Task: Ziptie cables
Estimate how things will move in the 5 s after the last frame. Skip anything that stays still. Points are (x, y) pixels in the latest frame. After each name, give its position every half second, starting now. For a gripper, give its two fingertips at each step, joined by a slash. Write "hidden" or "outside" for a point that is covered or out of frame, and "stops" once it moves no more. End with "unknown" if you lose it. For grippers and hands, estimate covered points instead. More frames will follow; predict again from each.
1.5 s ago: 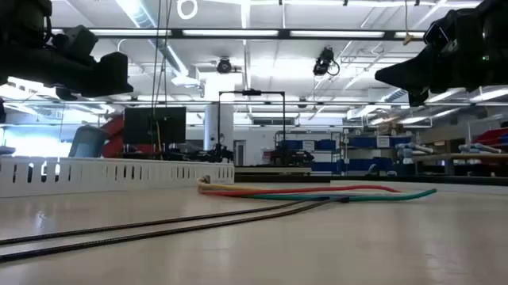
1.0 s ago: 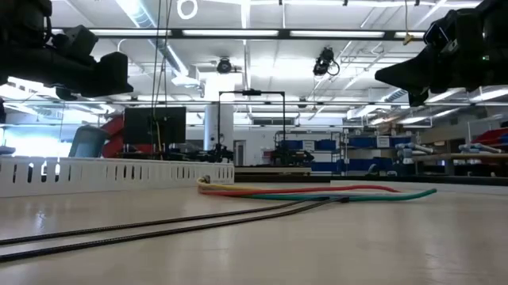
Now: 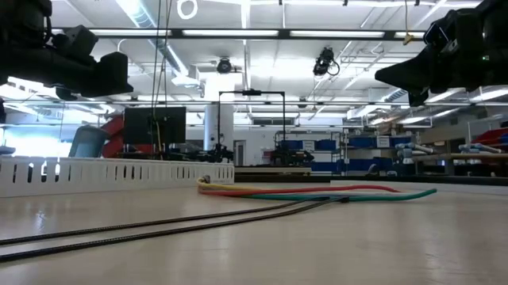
robot's left gripper: (133, 89)/(135, 89) (133, 89)/(135, 89) (133, 89)/(135, 89) (133, 87)/(135, 86) (141, 84)/(143, 83) (152, 107)/(154, 106) (189, 106)/(190, 106) (234, 110)/(234, 110) (255, 116)/(255, 115) (265, 105)/(265, 103) (302, 152)/(304, 150)
robot's right gripper: (377, 74)/(376, 74) (377, 74)/(376, 74) (377, 74)/(376, 74) (377, 74)/(376, 74) (377, 74)/(376, 74) (377, 74)/(376, 74) (377, 74)/(376, 74) (377, 74)/(376, 74) (377, 74)/(376, 74) (377, 81)/(377, 81) (378, 86)/(378, 86)

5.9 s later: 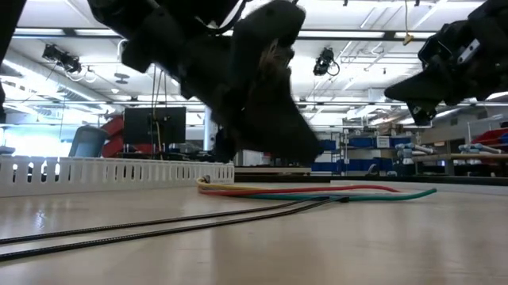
black zip tie: (165, 222) (165, 222) (171, 220) (171, 197) (171, 171) (173, 153) (184, 161) (199, 163) (206, 156) (208, 152) (191, 155)
black zip tie: (176, 231) (176, 231) (187, 230) stops
robot's left gripper: (310, 162)/(319, 154) (296, 186)/(303, 183) (315, 209)/(323, 206) (323, 197)/(323, 197) (284, 116)/(284, 116) (258, 116)/(258, 116) (263, 119)/(263, 119) (274, 118)/(274, 118) (274, 115)/(274, 115) (281, 104)/(281, 104) (260, 105)/(260, 105)
robot's right gripper: (387, 93)/(387, 93) (392, 101)/(392, 101) (391, 96)/(391, 96) (391, 96)/(391, 96) (384, 111)/(384, 111) (339, 110)/(339, 110) (294, 120)/(294, 120) (294, 124)/(294, 124) (295, 124)/(295, 124) (285, 107)/(285, 107) (313, 141)/(313, 141)

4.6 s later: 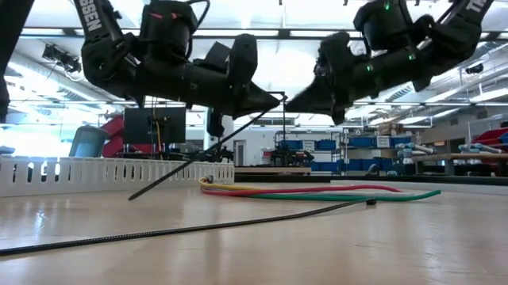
black zip tie: (209, 150) (184, 156) (195, 151) (206, 147) (208, 148) (210, 148) (213, 150) (217, 153) stops
robot's left gripper: (279, 101)/(279, 101) (259, 105)/(259, 105) (271, 94)/(271, 94) (276, 91)/(276, 91) (275, 95)/(275, 95) (280, 92)/(280, 92) (283, 93)/(283, 93) (285, 98)/(286, 95) (296, 103)/(298, 100) (298, 101)/(300, 98) (299, 100)/(299, 100)
robot's right gripper: (286, 110)/(286, 110) (310, 135)/(311, 135) (286, 93)/(286, 99) (283, 86)/(283, 92) (283, 83)/(282, 89) (282, 82)/(282, 86) (282, 82)/(282, 82) (283, 82)/(283, 82) (283, 82)/(283, 82) (285, 86)/(285, 86) (285, 89)/(285, 89)

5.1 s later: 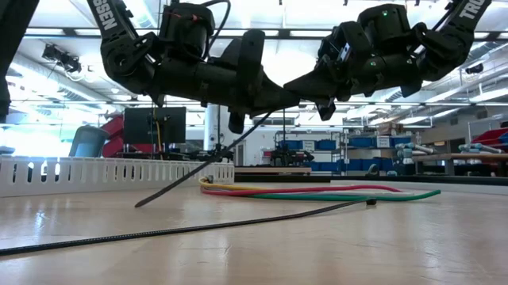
black zip tie: (217, 156) (217, 162) (221, 163) (222, 163) (221, 164) (221, 164) (224, 159) (225, 158) (225, 157) (225, 156) (227, 152)
robot's left gripper: (299, 100)/(299, 99) (299, 100)/(300, 97) (298, 103)/(298, 102) (297, 107)/(297, 107) (281, 127)/(281, 127) (278, 115)/(278, 115) (276, 114)/(276, 114) (276, 102)/(276, 102) (276, 103)/(276, 103) (274, 108)/(274, 108) (276, 98)/(276, 98)
robot's right gripper: (285, 89)/(285, 89) (286, 91)/(286, 91) (287, 93)/(287, 94) (287, 95)/(286, 99) (291, 116)/(290, 118) (274, 114)/(271, 107) (234, 163)/(229, 149) (220, 162)/(217, 154) (220, 159)/(220, 159) (228, 167)/(224, 158) (225, 168)/(219, 158)

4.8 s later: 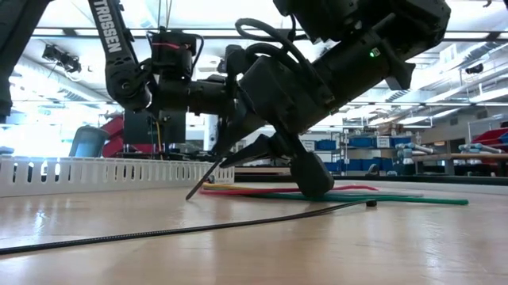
black zip tie: (226, 154) (228, 149) (222, 142) (218, 146) (214, 150) (215, 146) (227, 137) (228, 142) (230, 146) stops
robot's left gripper: (275, 103)/(275, 103) (282, 85)/(282, 85) (283, 85)/(283, 85) (280, 97)/(280, 97) (249, 99)/(249, 99) (245, 98)/(245, 98) (258, 86)/(258, 85) (261, 88)/(261, 88) (258, 100)/(258, 99) (257, 107)/(257, 106) (257, 104)/(257, 104)
robot's right gripper: (225, 169)/(219, 157) (226, 169)/(220, 159) (224, 165)/(224, 165) (230, 169)/(230, 169) (236, 172)/(236, 172) (238, 150)/(238, 150) (261, 141)/(261, 141) (261, 132)/(261, 132) (245, 136)/(245, 136) (230, 175)/(227, 168) (235, 189)/(231, 182)

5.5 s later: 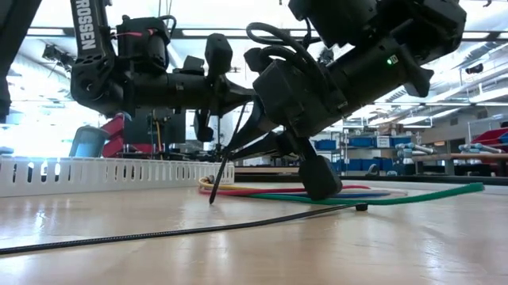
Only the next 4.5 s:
black zip tie: (229, 147) (230, 142) (231, 136) (238, 131) (240, 134) (235, 142) (223, 143) (228, 140) (231, 141) (233, 142)
robot's left gripper: (257, 93)/(257, 93) (257, 86)/(257, 85) (265, 75)/(265, 74) (282, 61)/(282, 61) (284, 57)/(284, 57) (262, 83)/(262, 83) (244, 95)/(245, 95) stops
robot's right gripper: (244, 182)/(241, 176) (239, 185)/(236, 179) (238, 188)/(233, 183) (240, 175)/(238, 171) (240, 166)/(240, 166) (248, 171)/(243, 163) (242, 184)/(234, 172) (239, 164)/(233, 153) (242, 150)/(238, 140) (248, 138)/(244, 128)

